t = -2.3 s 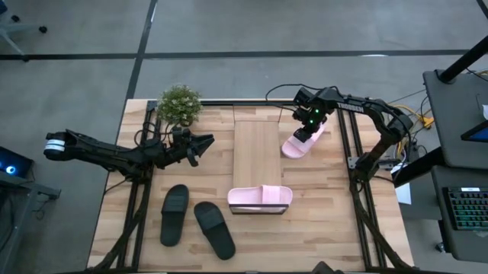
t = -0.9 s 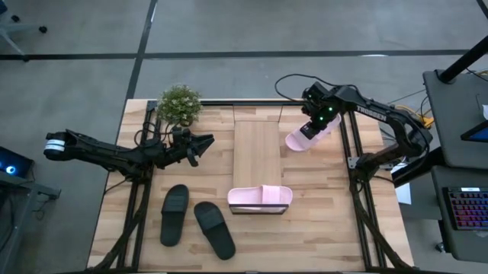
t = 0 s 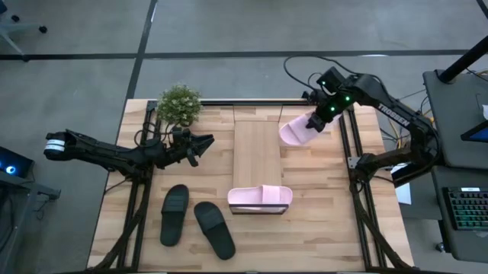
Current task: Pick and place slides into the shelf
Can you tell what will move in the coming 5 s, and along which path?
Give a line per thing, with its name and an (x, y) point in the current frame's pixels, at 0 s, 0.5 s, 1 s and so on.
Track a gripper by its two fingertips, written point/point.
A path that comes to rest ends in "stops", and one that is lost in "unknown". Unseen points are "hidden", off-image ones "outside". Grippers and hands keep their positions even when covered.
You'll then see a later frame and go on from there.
pink slide sandal: (309, 126) (302, 132) (291, 147) (280, 143) (278, 143) (280, 148) (280, 149) (280, 150) (278, 151) (273, 151) (271, 151)
robot's left gripper: (213, 136)/(214, 139) (213, 136)/(214, 139) (216, 145)/(216, 148) (233, 158)/(232, 161) (250, 160)/(249, 163) (259, 164)/(258, 166) (258, 158)/(257, 160) (258, 162)/(256, 165) stops
robot's right gripper: (307, 128)/(307, 128) (303, 135)/(304, 135) (297, 149)/(297, 149) (287, 145)/(287, 145) (285, 145)/(285, 145) (285, 149)/(285, 149) (288, 151)/(288, 151) (288, 152)/(288, 152) (285, 152)/(285, 152) (280, 153)/(280, 153) (275, 152)/(275, 152)

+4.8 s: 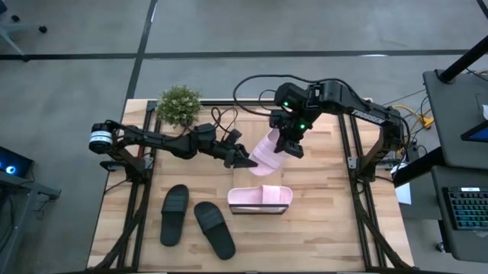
pink slide sandal: (271, 151) (271, 151) (271, 147) (271, 143) (268, 132) (255, 98) (251, 85) (250, 79) stops
robot's left gripper: (259, 162)/(257, 164) (259, 162)/(258, 163) (259, 159)/(259, 160) (260, 155)/(260, 155) (260, 151)/(260, 151) (253, 121)/(254, 122) (261, 107)/(261, 107) stops
robot's right gripper: (276, 152)/(276, 152) (274, 153)/(274, 153) (271, 152)/(271, 152) (269, 141)/(269, 139) (270, 126)/(271, 124) (313, 87)/(315, 84) (318, 90)/(324, 85) (299, 100)/(302, 96) (286, 105)/(287, 101) (270, 110)/(272, 105) (267, 103)/(270, 98)

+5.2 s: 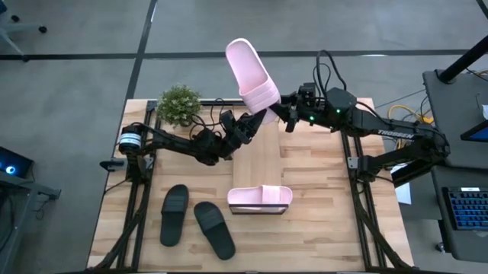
pink slide sandal: (253, 81) (254, 81) (254, 81) (260, 85) (267, 89) (272, 95) (275, 112) (272, 129) (271, 142) (269, 151) (268, 158)
robot's left gripper: (264, 109)/(263, 109) (264, 108)/(264, 109) (266, 109)/(265, 110) (271, 112)/(268, 118) (257, 111)/(259, 122) (228, 105)/(231, 117) (220, 105)/(224, 115) (219, 106)/(223, 116) (216, 108)/(221, 119) stops
robot's right gripper: (268, 102)/(270, 97) (270, 98)/(270, 97) (271, 96)/(272, 95) (280, 91)/(281, 90) (297, 94)/(297, 93) (289, 109)/(289, 108) (295, 121)/(295, 120) (292, 132)/(292, 131) (289, 141)/(289, 141) (287, 147)/(287, 147) (286, 155)/(285, 155)

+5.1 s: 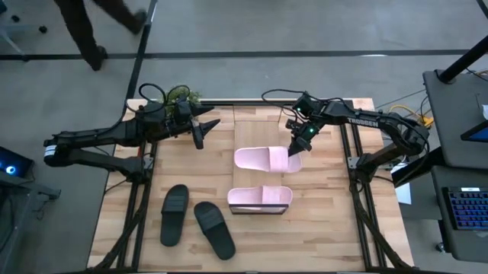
pink slide sandal: (268, 159) (266, 162) (267, 167) (264, 170) (262, 172) (262, 174) (262, 174) (262, 173) stops
robot's right gripper: (285, 156)/(285, 156) (283, 161)/(283, 161) (283, 166)/(283, 166) (282, 168)/(282, 168) (278, 170)/(278, 170) (279, 172)/(279, 172) (279, 173)/(279, 172) (278, 172)/(279, 172) (278, 171)/(279, 169) (280, 167)/(281, 165) (282, 166)/(284, 162)

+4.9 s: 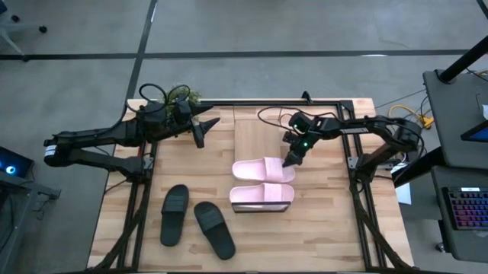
robot's left gripper: (213, 106)/(219, 117) (213, 106)/(219, 117) (213, 106)/(219, 117) (213, 106)/(219, 117) (212, 107)/(218, 117) (202, 118)/(206, 129) (195, 145)/(197, 154) (194, 181)/(195, 187) (196, 188)/(197, 193) (180, 191)/(181, 197) (191, 195)/(191, 199)
robot's right gripper: (282, 166)/(284, 163) (284, 163)/(286, 160) (288, 146)/(289, 142) (286, 136)/(286, 131) (304, 142)/(304, 142) (308, 148)/(308, 148) stops

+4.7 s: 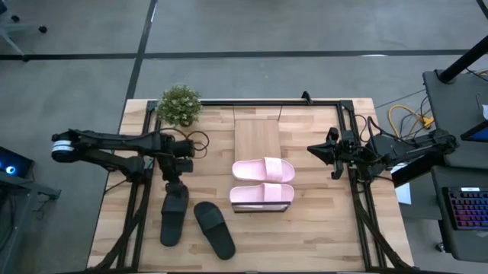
robot's left gripper: (179, 191)/(180, 197) (193, 201)/(193, 205) (202, 205)/(203, 210) (206, 210)/(207, 215) (205, 212)/(206, 217) (207, 214)/(208, 219) (207, 220)/(208, 226) (206, 222)/(207, 226) (203, 226)/(203, 226) (199, 226)/(199, 226) (196, 223)/(196, 223)

